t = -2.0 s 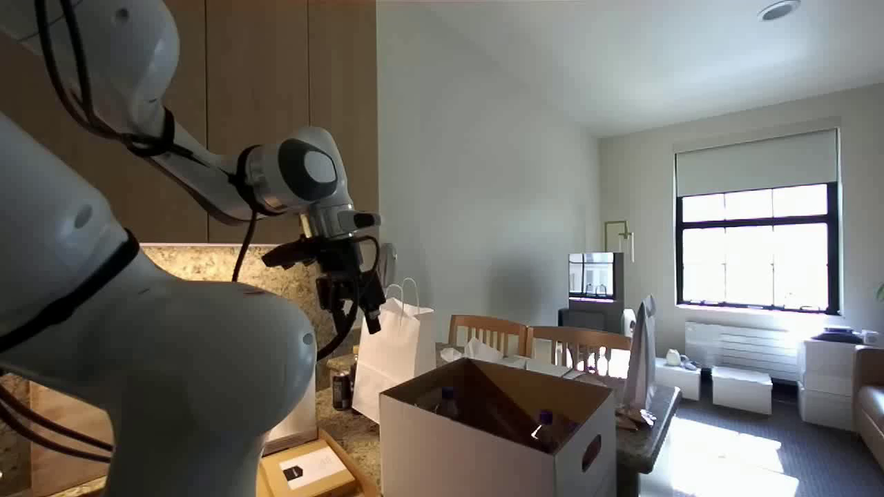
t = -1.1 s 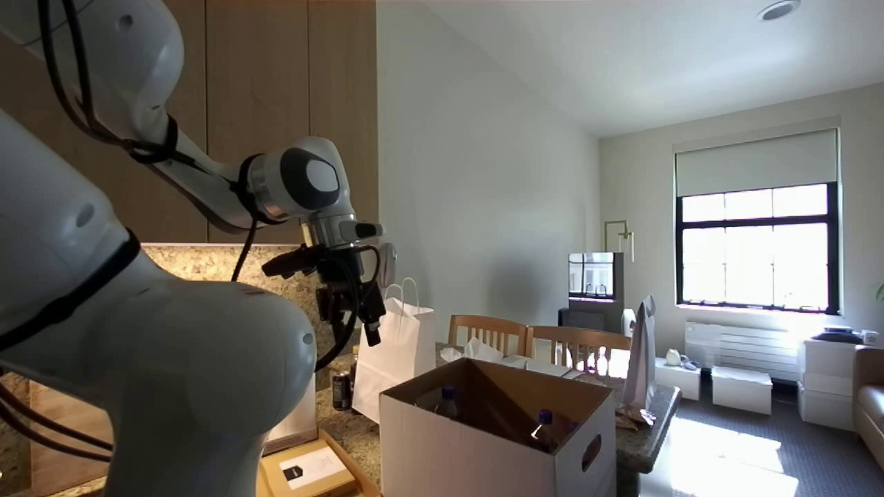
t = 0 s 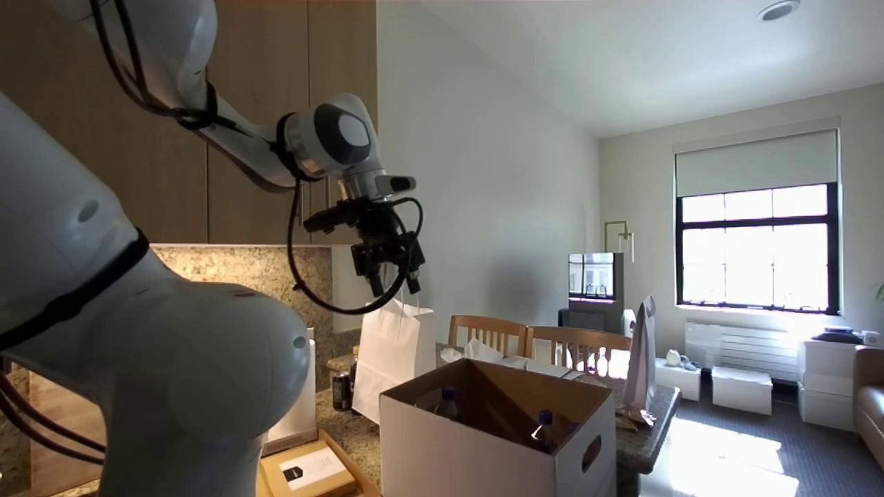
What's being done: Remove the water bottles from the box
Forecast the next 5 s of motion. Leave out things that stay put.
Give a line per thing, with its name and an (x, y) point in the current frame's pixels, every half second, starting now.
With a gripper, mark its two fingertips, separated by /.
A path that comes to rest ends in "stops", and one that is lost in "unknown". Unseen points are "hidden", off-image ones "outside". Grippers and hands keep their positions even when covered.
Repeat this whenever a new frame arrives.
gripper: (415, 291)/(382, 295) (469, 276)/(428, 279) (482, 279)/(445, 281) (515, 279)/(484, 275) (514, 279)/(483, 274) (528, 298)/(495, 296) (534, 327)/(499, 327) (538, 344)/(504, 343) (564, 390)/(532, 385) (566, 389)/(534, 384) (566, 404)/(534, 399)

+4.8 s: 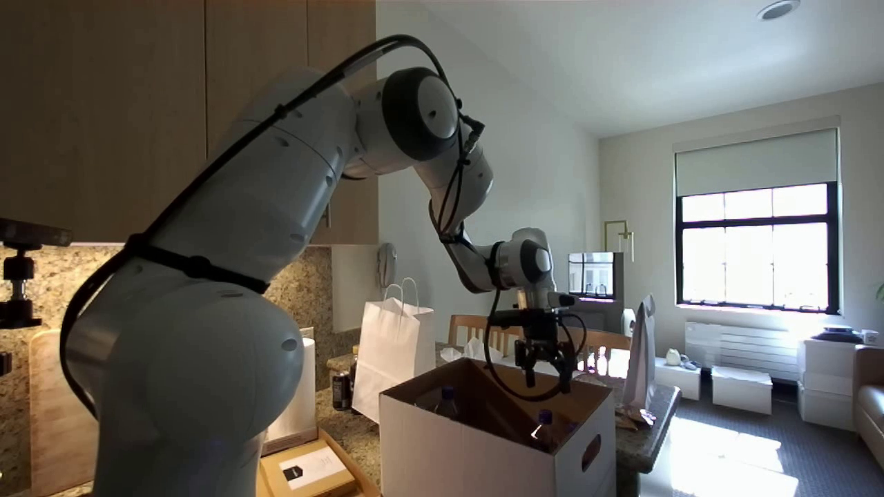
clear water bottle with blue cap: (544, 450) (546, 450) (544, 450) (544, 450) (541, 450) (535, 449) (527, 446) (522, 442) (517, 422) (508, 372) (474, 329)
gripper: (565, 392)/(533, 387) (572, 422)/(540, 417) (571, 423)/(539, 418) (556, 424)/(526, 420) (561, 426)/(534, 422) (544, 421)/(533, 417) (537, 419)/(527, 414) (532, 419)/(524, 414) (526, 405)/(519, 399) (517, 343)/(509, 339) (481, 297)/(473, 296)

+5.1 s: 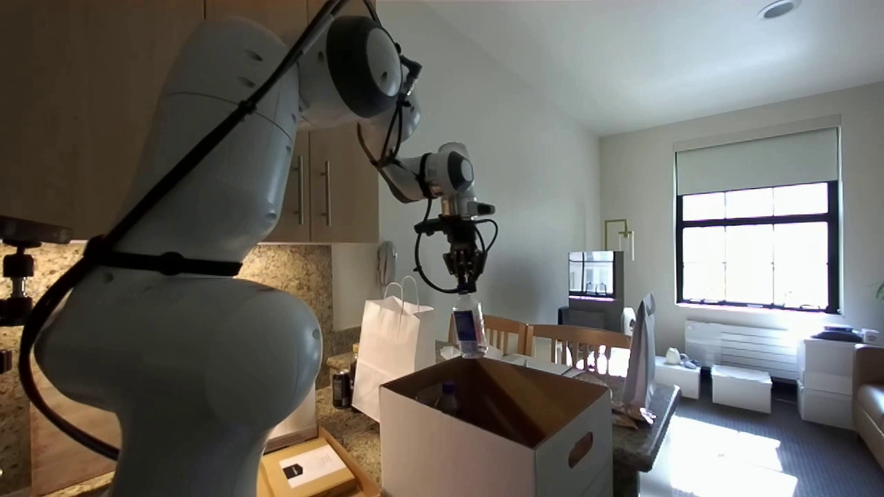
clear water bottle with blue cap: (470, 323) (410, 316) (388, 329) (379, 371) (364, 408) (347, 417) (341, 416) (336, 416) (323, 410) (310, 412) (300, 427)
gripper: (471, 294)/(463, 293) (404, 287)/(396, 290) (389, 296)/(380, 299) (388, 341)/(378, 341) (374, 377)/(363, 376) (359, 389)/(350, 387) (355, 388)/(347, 385) (343, 385)/(334, 384) (328, 381)/(319, 381) (318, 375)/(309, 375) (318, 391)/(309, 389)

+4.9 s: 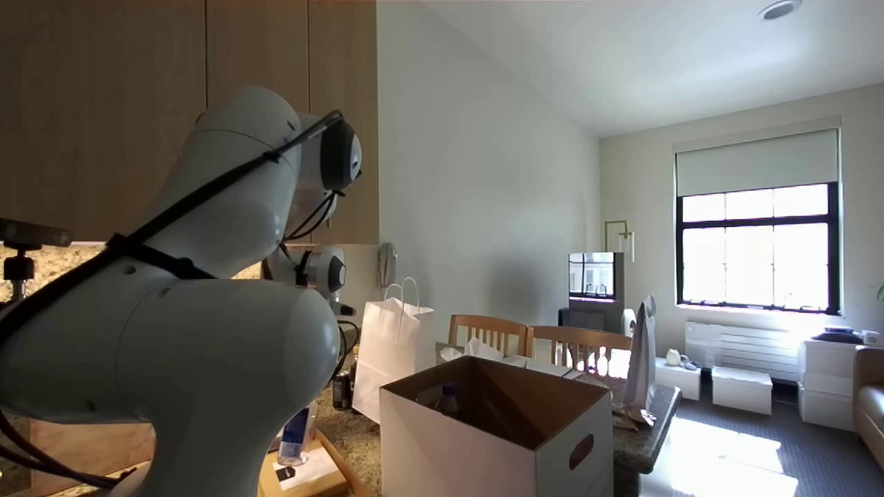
clear water bottle with blue cap: (297, 428) (314, 421) (305, 426) stops
gripper: (316, 390)/(307, 388) (332, 392)/(324, 388) (337, 404)/(321, 396) (369, 359)/(345, 356) (435, 293)/(413, 299) (523, 304)/(500, 309) (550, 370)/(526, 371) (578, 389)/(550, 386) (592, 409)/(557, 406) (591, 418)/(556, 415) (581, 433)/(548, 426)

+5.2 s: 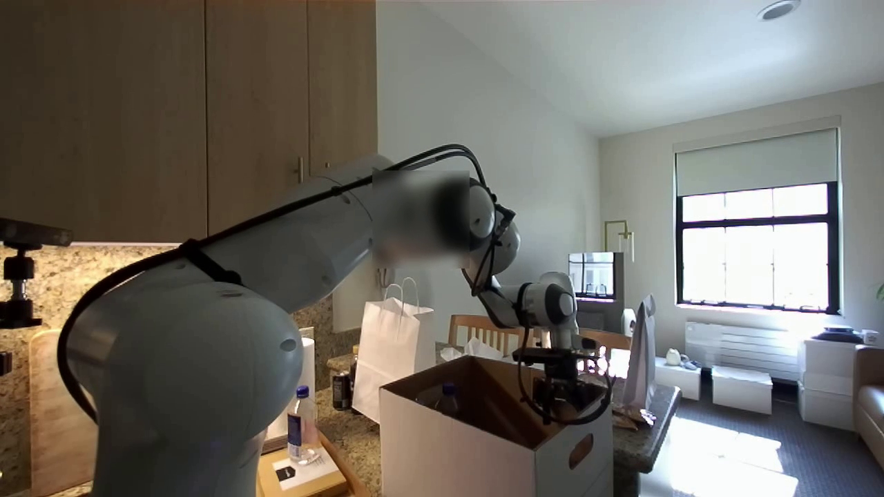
gripper: (583, 433)/(549, 425) (579, 436)/(554, 431) (571, 437)/(563, 436) (570, 436)/(564, 434) (578, 429)/(556, 424) (582, 424)/(550, 422) (566, 413)/(550, 413) (573, 413)/(556, 413) (565, 416)/(535, 410) (574, 429)/(543, 422) (573, 434)/(543, 427)

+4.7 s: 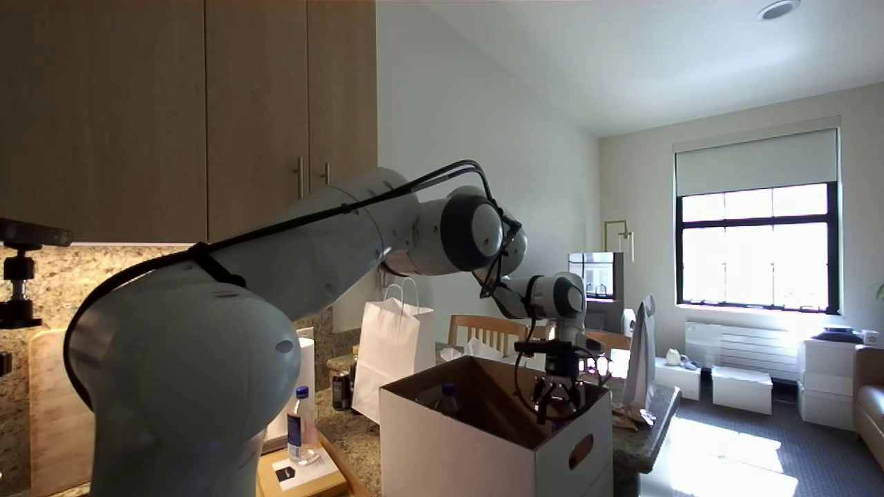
clear water bottle with blue cap: (557, 461) (555, 458) (553, 455) (551, 450) (541, 399) (523, 352) (507, 329) (475, 323) (443, 316) (427, 313) (410, 309)
gripper: (575, 433)/(543, 425) (567, 436)/(544, 431) (560, 435)/(548, 433) (554, 425)/(543, 423) (538, 370)/(528, 370) (521, 320)/(513, 320) (504, 298)/(497, 299) (469, 282)/(462, 283) (437, 289)/(431, 291) (421, 300)/(414, 302) (402, 291)/(395, 293)

